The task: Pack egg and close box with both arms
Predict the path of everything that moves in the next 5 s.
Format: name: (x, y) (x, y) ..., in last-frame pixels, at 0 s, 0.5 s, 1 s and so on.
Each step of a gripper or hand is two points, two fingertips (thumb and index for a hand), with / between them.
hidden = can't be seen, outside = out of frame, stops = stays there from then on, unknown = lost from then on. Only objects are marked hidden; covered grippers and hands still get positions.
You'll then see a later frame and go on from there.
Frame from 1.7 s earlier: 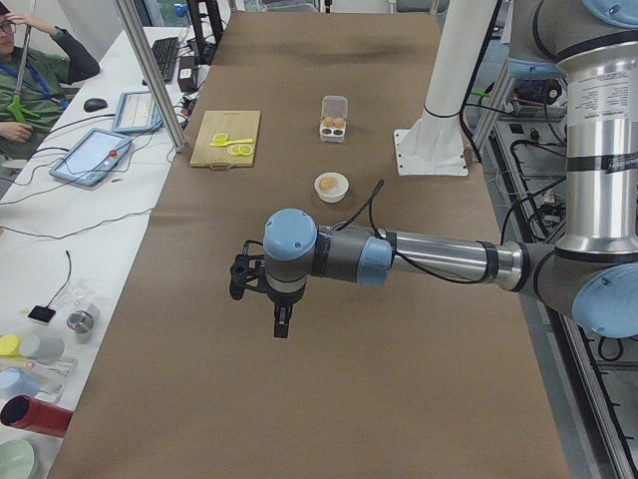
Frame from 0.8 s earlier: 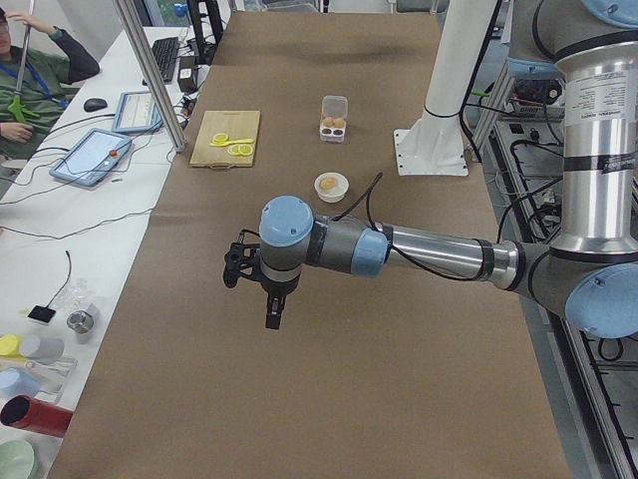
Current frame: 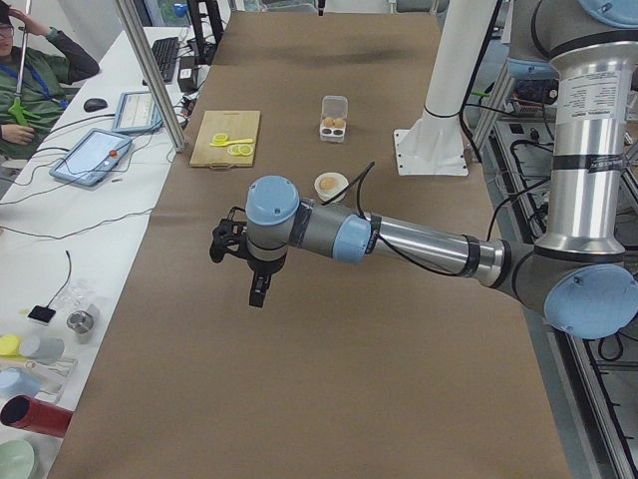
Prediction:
robot's left gripper: (258, 301)/(268, 267) (270, 262)/(273, 230) (293, 220)/(285, 195) (316, 193)/(305, 175) (335, 185)/(323, 170) (337, 188)/(327, 175) (335, 190)/(325, 178) (333, 192)/(323, 180) (334, 193)/(326, 182) (334, 193)/(327, 183) (331, 185)/(326, 177)
robot's right gripper: (321, 17)/(321, 9) (316, 21)/(315, 14) (310, 29)/(311, 21) stops

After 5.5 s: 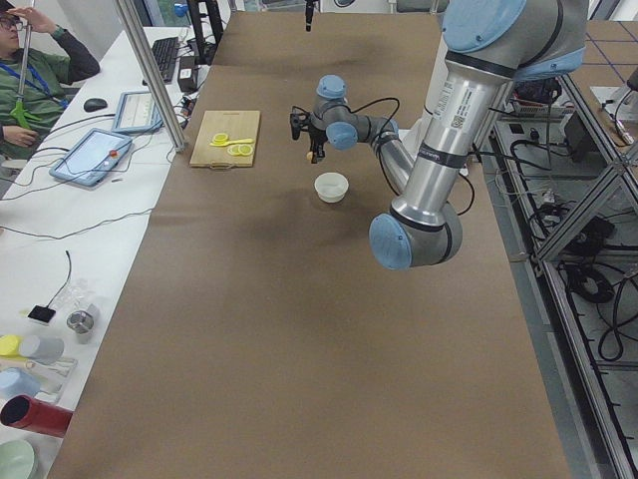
brown egg: (312, 156) (316, 142) (319, 129) (328, 126) (336, 126) stops
hand on the right: (19, 21)/(7, 11) (21, 22)/(10, 10) (22, 23)/(13, 8) (23, 25)/(15, 10) (23, 28)/(16, 13) (23, 29)/(16, 14) (22, 27)/(13, 12) (21, 28)/(12, 14) (21, 31)/(14, 19) stops
robot's left gripper: (314, 163)/(313, 153) (313, 136)/(316, 126) (318, 133)/(323, 123) (325, 126)/(332, 118) (336, 123)/(343, 116) (336, 124)/(343, 117) (335, 124)/(343, 116) (335, 125)/(344, 116) (329, 118)/(337, 110) (308, 119)/(317, 107) (285, 134)/(296, 114)
robot's right gripper: (309, 33)/(310, 25) (309, 32)/(310, 25) (309, 32)/(310, 25) (309, 32)/(310, 25) (309, 32)/(309, 25) (308, 32)/(309, 25) (308, 32)/(308, 25) (308, 32)/(308, 25) (307, 32)/(308, 25) (305, 34)/(306, 28) (306, 43)/(308, 38)

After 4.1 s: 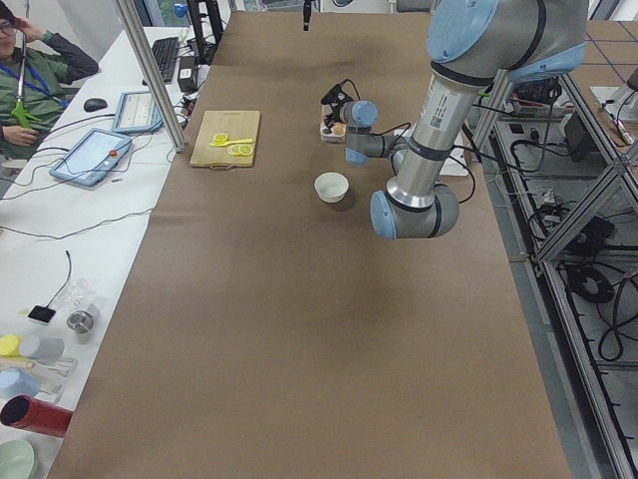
robot's left gripper: (326, 117)/(334, 109) (304, 120)/(314, 106) (280, 139)/(290, 118) (262, 179)/(270, 154) (251, 236)/(261, 209) (243, 277)/(256, 248) (238, 304)/(252, 273) (239, 309)/(252, 277) (254, 341)/(264, 307) (266, 339)/(275, 304) (273, 338)/(281, 302)
robot's right gripper: (307, 32)/(307, 25) (305, 36)/(306, 30) (306, 45)/(308, 40) (312, 60)/(315, 56) (324, 75)/(325, 74) (333, 93)/(333, 93) (340, 110)/(340, 110) (338, 113)/(338, 113) (315, 98)/(317, 96) (294, 71)/(298, 62) (281, 40)/(282, 29)

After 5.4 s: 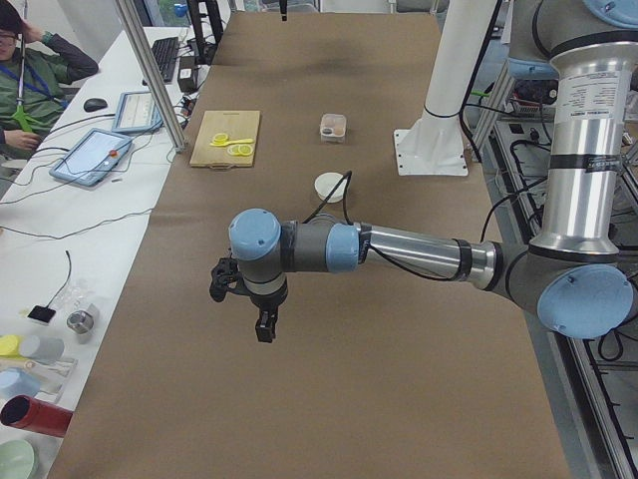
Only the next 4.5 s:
robot's right gripper: (287, 21)/(287, 11) (313, 12)/(313, 2) (327, 14)/(326, 4) stops

